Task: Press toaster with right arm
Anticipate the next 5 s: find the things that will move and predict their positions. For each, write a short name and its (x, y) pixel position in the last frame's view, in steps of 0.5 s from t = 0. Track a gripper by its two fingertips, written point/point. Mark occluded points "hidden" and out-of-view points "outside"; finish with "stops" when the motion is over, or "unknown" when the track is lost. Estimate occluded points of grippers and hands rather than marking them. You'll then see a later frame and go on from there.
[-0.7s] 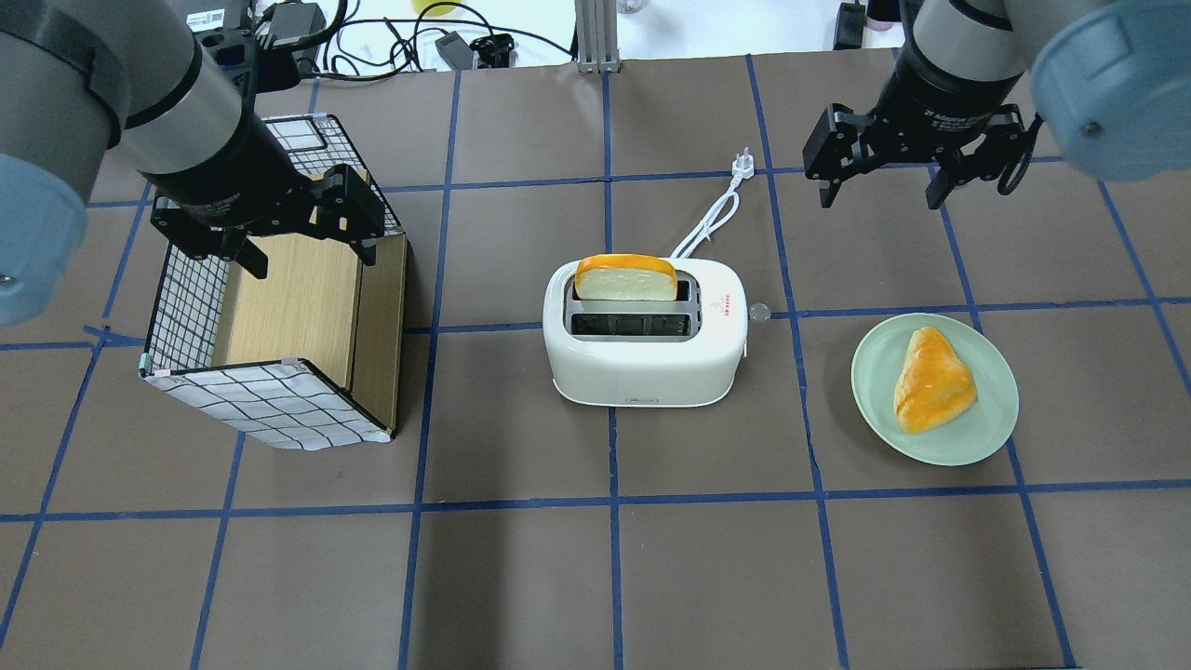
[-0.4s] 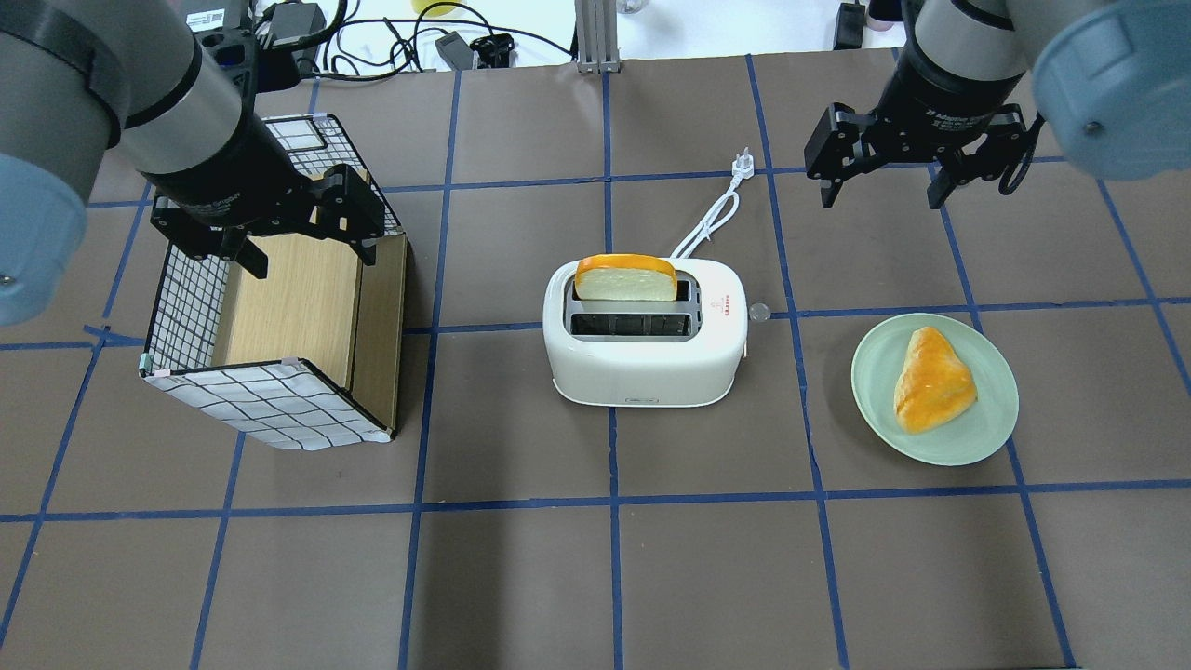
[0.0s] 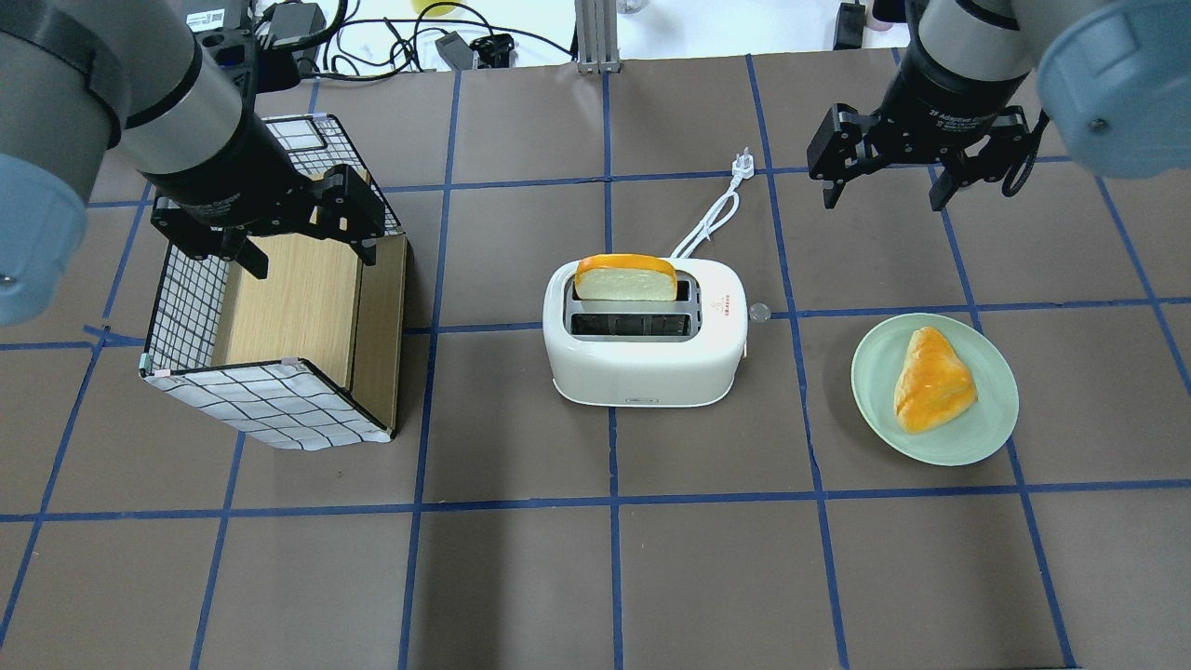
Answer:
robot's right gripper: (833, 200)/(930, 203) (832, 203)/(930, 206) (834, 208)/(931, 211) (851, 229)/(897, 231) (862, 246)/(863, 246) (828, 286)/(829, 286) (800, 320)/(800, 320) (778, 324)/(779, 324) (767, 323)/(767, 323) stops

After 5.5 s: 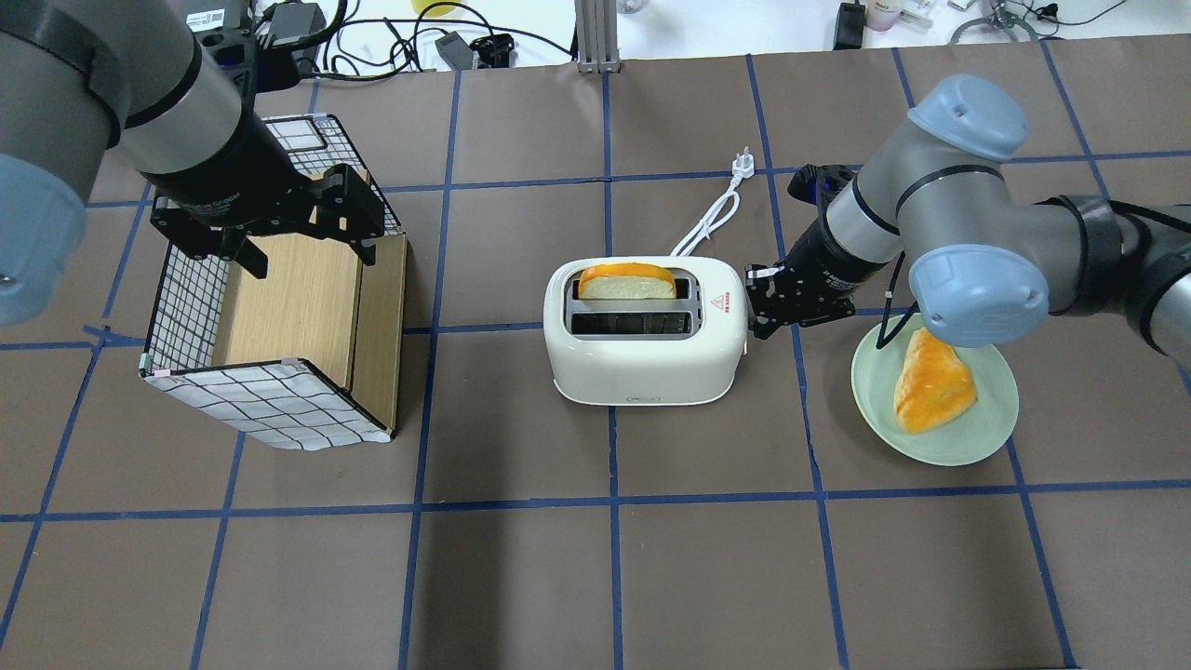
robot's right gripper: (761, 330)/(761, 330) (760, 334)/(760, 334) (762, 329)/(762, 329) (767, 296)/(803, 304) (787, 268)/(866, 281) (830, 228)/(922, 240) (835, 231)/(932, 245) stops

